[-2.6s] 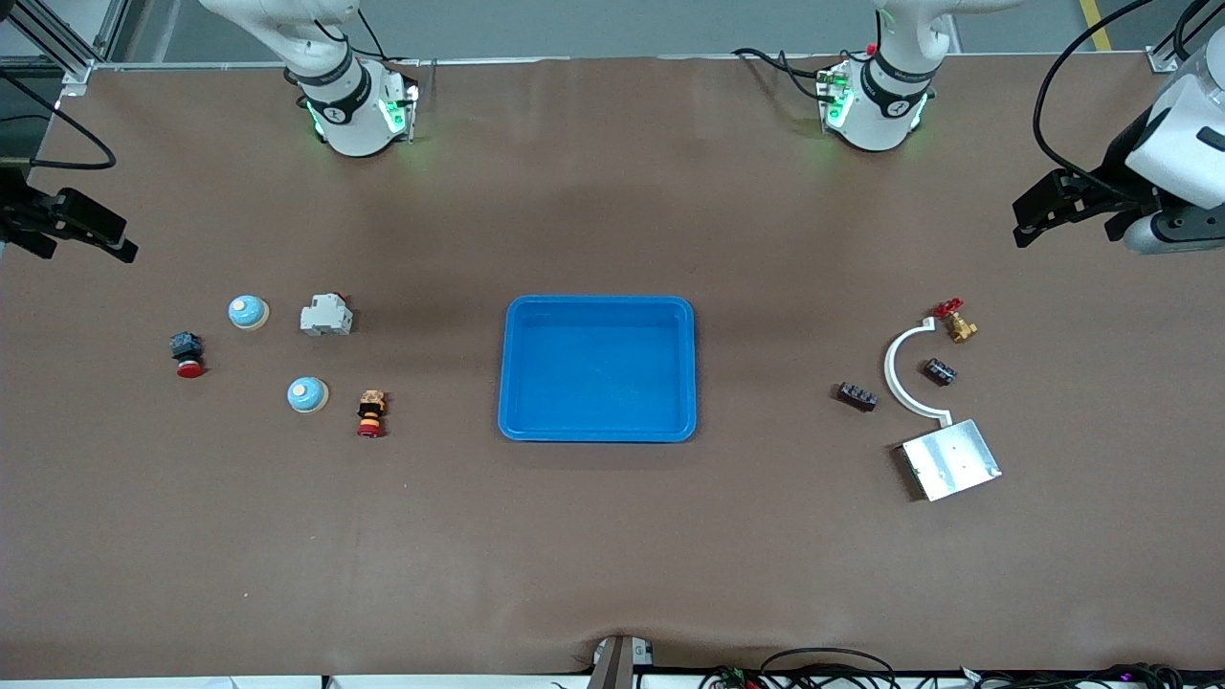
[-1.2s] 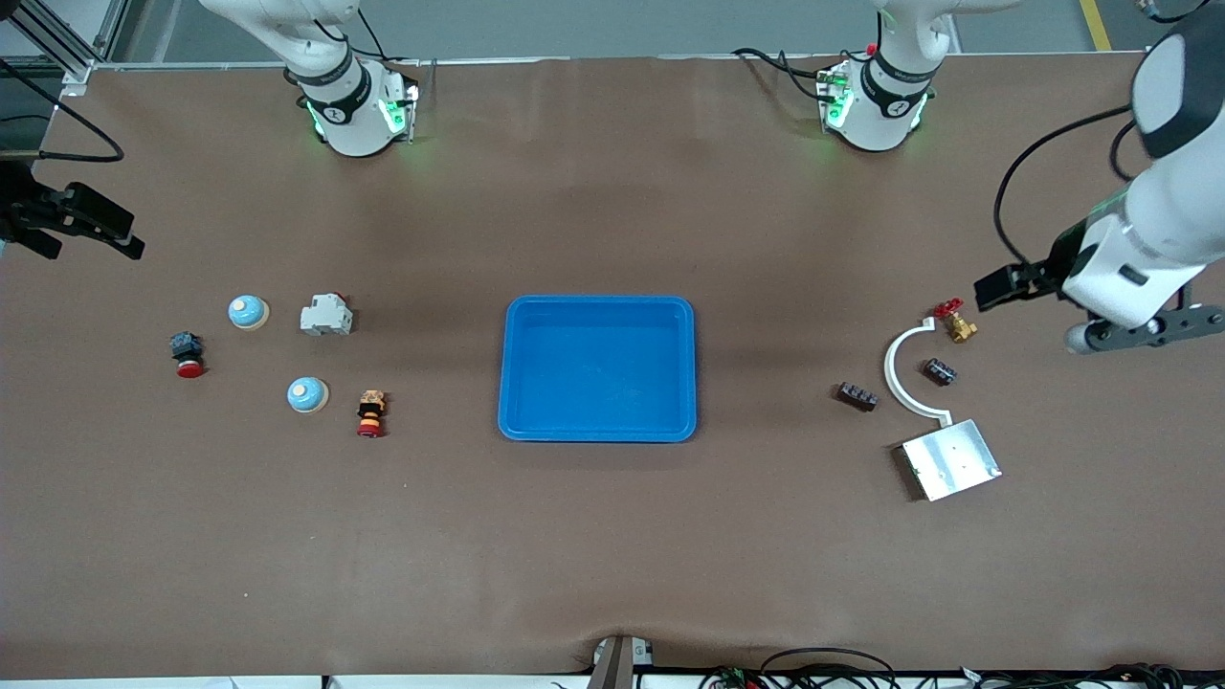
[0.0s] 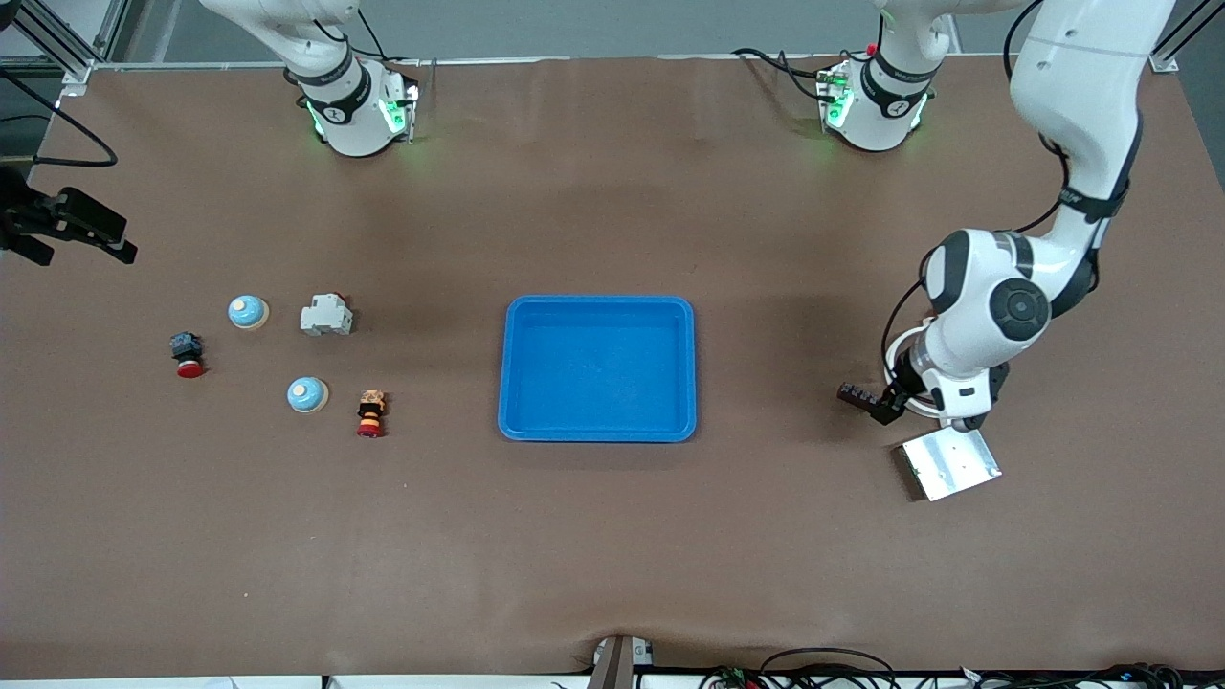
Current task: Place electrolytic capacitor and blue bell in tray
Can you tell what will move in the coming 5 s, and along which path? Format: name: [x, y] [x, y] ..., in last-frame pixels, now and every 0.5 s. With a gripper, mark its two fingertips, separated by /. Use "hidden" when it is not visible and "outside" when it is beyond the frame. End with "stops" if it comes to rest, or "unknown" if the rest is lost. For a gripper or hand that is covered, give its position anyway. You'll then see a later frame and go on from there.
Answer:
blue bell: [306, 394] [306, 394] [306, 394] [306, 394] [306, 394] [306, 394] [306, 394] [312, 392] [355, 374] [451, 327] [516, 308]
black electrolytic capacitor: [856, 396] [855, 397] [834, 397] [753, 378] [672, 352] [666, 352] stops
robot's left gripper: [877, 412]/[898, 374] [853, 410]/[866, 383] [840, 410]/[847, 397] [743, 388]/[749, 374] [665, 360]/[672, 346] [656, 359]/[666, 338] [701, 382]/[722, 337] [844, 416]/[872, 371] [918, 413]/[955, 373] [939, 403]/[975, 368] [933, 387]/[967, 353]
robot's right gripper: [56, 259]/[133, 257] [85, 274]/[157, 272] [204, 317]/[259, 319] [258, 355]/[307, 358] [288, 383]/[334, 386] [287, 400]/[333, 404] [281, 398]/[326, 400] [290, 401]/[324, 402] [340, 371]/[374, 378] [456, 315]/[487, 329] [504, 297]/[532, 313]

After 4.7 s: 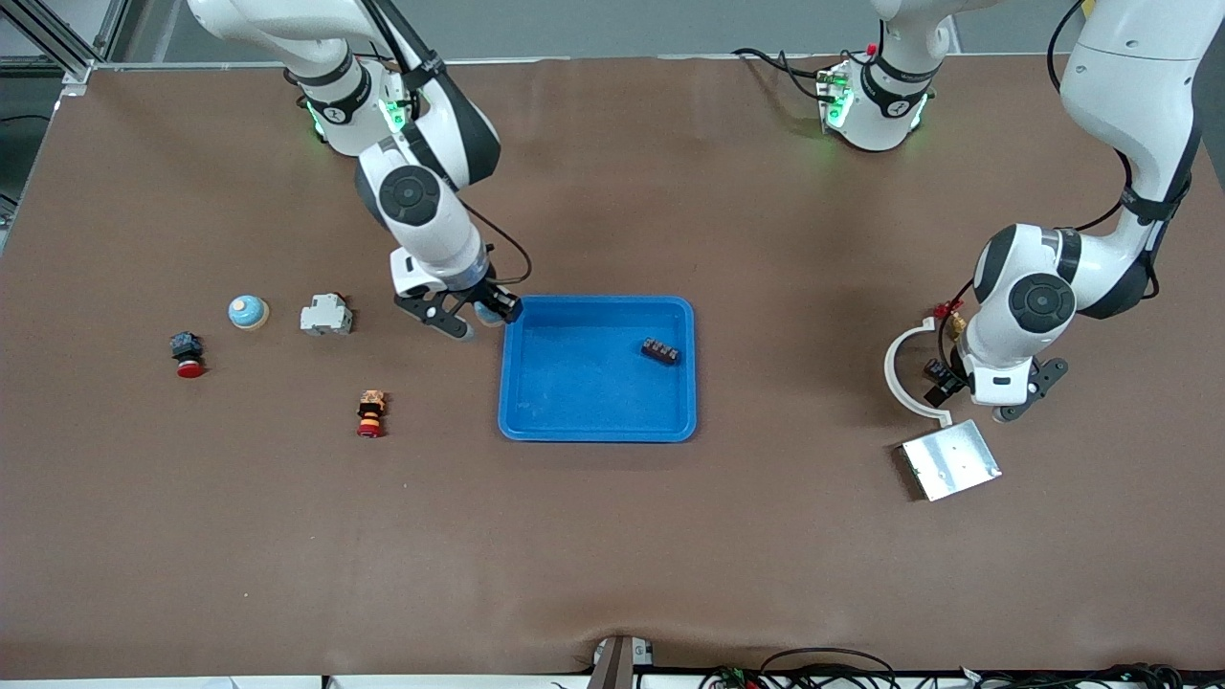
blue bell: [490, 308] [530, 317] [549, 335] stops
black electrolytic capacitor: [940, 371] [940, 371] [940, 371] [940, 373] [916, 377] [817, 382] [720, 388] [658, 393] stops
robot's left gripper: [938, 396]/[972, 362] [938, 383]/[972, 349] [940, 380]/[961, 358] [939, 383]/[951, 369] [926, 391]/[939, 379] [823, 396]/[833, 383] [697, 394]/[705, 379] [654, 397]/[661, 382] [653, 410]/[665, 383] [681, 433]/[708, 386] [793, 419]/[843, 379]
robot's right gripper: [480, 302]/[510, 317] [522, 301]/[549, 318] [541, 328]/[567, 346] [540, 332]/[565, 350] [529, 329]/[567, 356] [485, 332]/[530, 358] [333, 340]/[386, 353] [240, 307]/[294, 314] [207, 296]/[258, 298] [203, 300]/[252, 301] [224, 308]/[270, 310]

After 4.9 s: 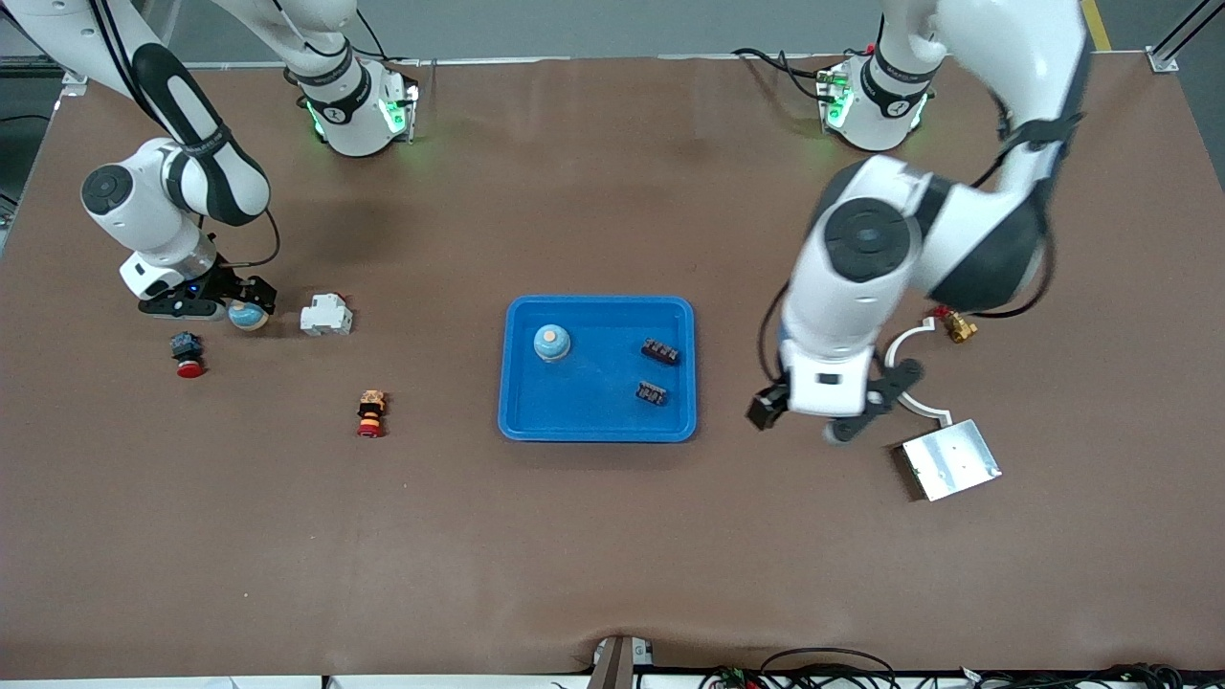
blue bell: [247, 312] [247, 312] [247, 312] [247, 311] [271, 311] [365, 326] [449, 360] [500, 389] [536, 394] [546, 393] [547, 396]
robot's left gripper: [769, 421]/[817, 380] [920, 397]/[983, 363] [996, 334]/[1075, 312] [1045, 277]/[1131, 267] [1059, 266]/[1145, 258] [1072, 266]/[1158, 256] [1083, 254]/[1171, 244] [1080, 249]/[1168, 239] [1068, 238]/[1156, 230] stops
robot's right gripper: [223, 308]/[269, 310] [225, 308]/[271, 310] [228, 311]/[273, 312] [236, 315]/[269, 317] [246, 306]/[280, 310] [361, 314]/[392, 326] [438, 349]/[467, 368] [496, 385]/[522, 407] [530, 379]/[556, 400] stops

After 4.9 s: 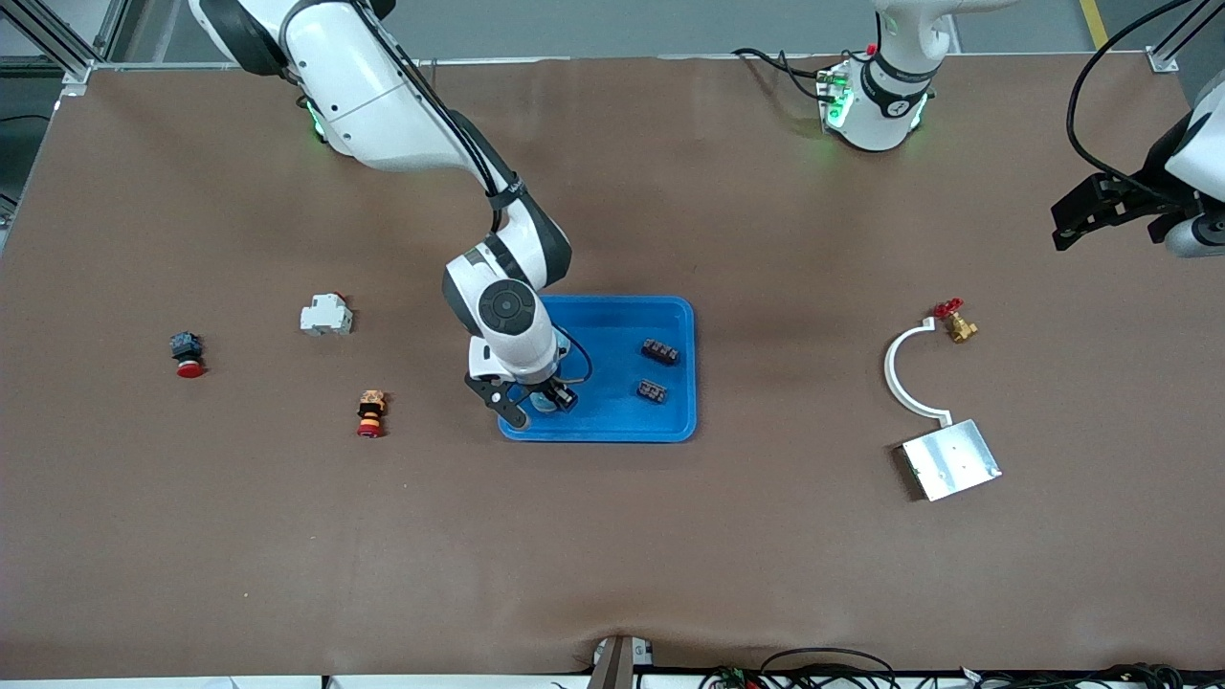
robot's left gripper: [1060, 244]/[1148, 236] [1063, 244]/[1151, 236] [1065, 245]/[1153, 237] [1063, 248]/[1150, 240] [1064, 257]/[1152, 250] [1065, 263]/[1151, 253] [1047, 252]/[1130, 242] [1039, 236]/[1123, 227] [1039, 233]/[1124, 226] [1046, 230]/[1132, 222] [1050, 228]/[1135, 220]
robot's right gripper: [536, 383]/[561, 405] [532, 385]/[562, 411] [524, 379]/[562, 412] [434, 384]/[486, 409] [301, 378]/[362, 396] [176, 360]/[245, 365] [120, 320]/[193, 320] [94, 274]/[171, 274] [75, 240]/[153, 242] [57, 225]/[132, 229] [55, 224]/[131, 228]

